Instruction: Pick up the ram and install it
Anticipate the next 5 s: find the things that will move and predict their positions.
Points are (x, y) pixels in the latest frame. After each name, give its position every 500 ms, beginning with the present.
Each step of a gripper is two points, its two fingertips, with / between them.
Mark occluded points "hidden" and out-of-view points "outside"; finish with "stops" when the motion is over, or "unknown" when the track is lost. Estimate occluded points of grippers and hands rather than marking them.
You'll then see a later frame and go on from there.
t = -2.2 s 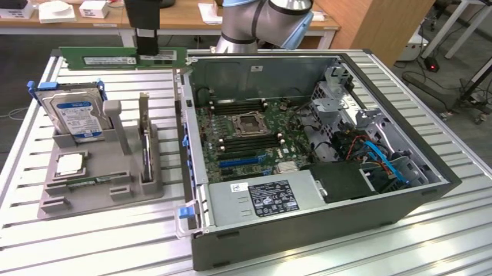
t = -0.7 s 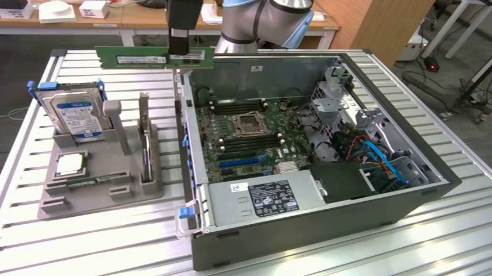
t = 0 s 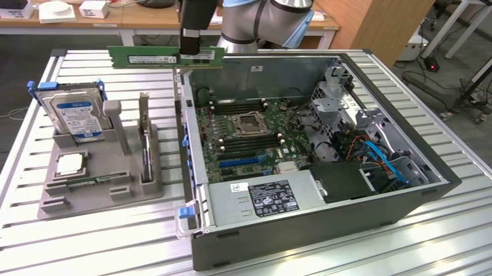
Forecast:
green RAM stick: (167, 57) (174, 57) (180, 57) (187, 57) (193, 57) (200, 57) (202, 57) (207, 58) (212, 59) stops
gripper: (189, 51)/(189, 51) (196, 51)/(196, 51) (203, 51)/(203, 51) (210, 51)/(210, 51) (217, 51)/(217, 51) (221, 51)/(221, 51) (221, 51)/(221, 51) (227, 51)/(227, 51) stops

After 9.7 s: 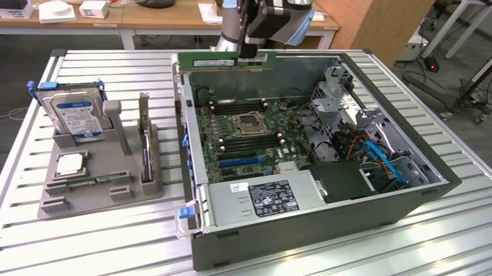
green RAM stick: (228, 61) (235, 62) (242, 62) (249, 62) (257, 63) (263, 63) (270, 63) (276, 64) (281, 64) stops
gripper: (245, 55)/(245, 55) (253, 55)/(253, 55) (259, 56)/(259, 56) (266, 56)/(266, 56) (275, 56)/(275, 56) (282, 56)/(282, 56) (288, 56)/(288, 57) (292, 57)/(292, 57) (298, 57)/(298, 57) stops

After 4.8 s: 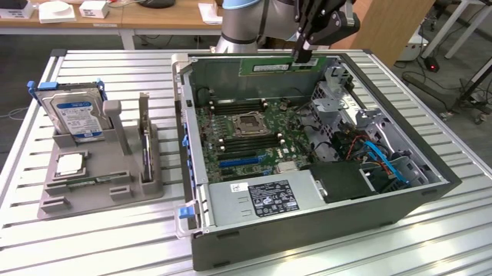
green RAM stick: (283, 66) (282, 69) (282, 72) (281, 75) (281, 77) (281, 79) (281, 81) (281, 83) stops
gripper: (298, 59)/(298, 60) (298, 62)/(298, 62) (297, 65)/(297, 66) (296, 68)/(297, 68) (296, 70)/(296, 70) (296, 72)/(296, 72) (296, 74)/(296, 74) (295, 75)/(296, 76) (295, 78)/(295, 78) stops

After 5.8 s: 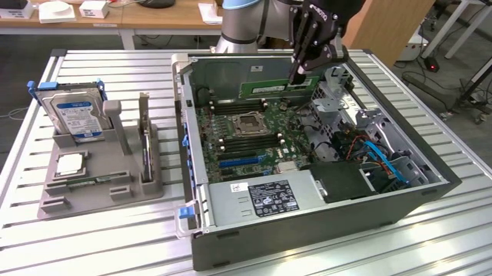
green RAM stick: (280, 87) (279, 86) (277, 84) (276, 82) (274, 80) (273, 79) (272, 77) (272, 76) (271, 75) (270, 74) (269, 71)
gripper: (293, 81)/(294, 81) (293, 79)/(293, 80) (291, 77)/(291, 78) (290, 75)/(290, 76) (288, 74)/(288, 74) (287, 72)/(287, 72) (286, 71)/(286, 71) (285, 69)/(285, 70) (284, 68)/(285, 68) (284, 67)/(284, 67) (281, 64)/(282, 64)

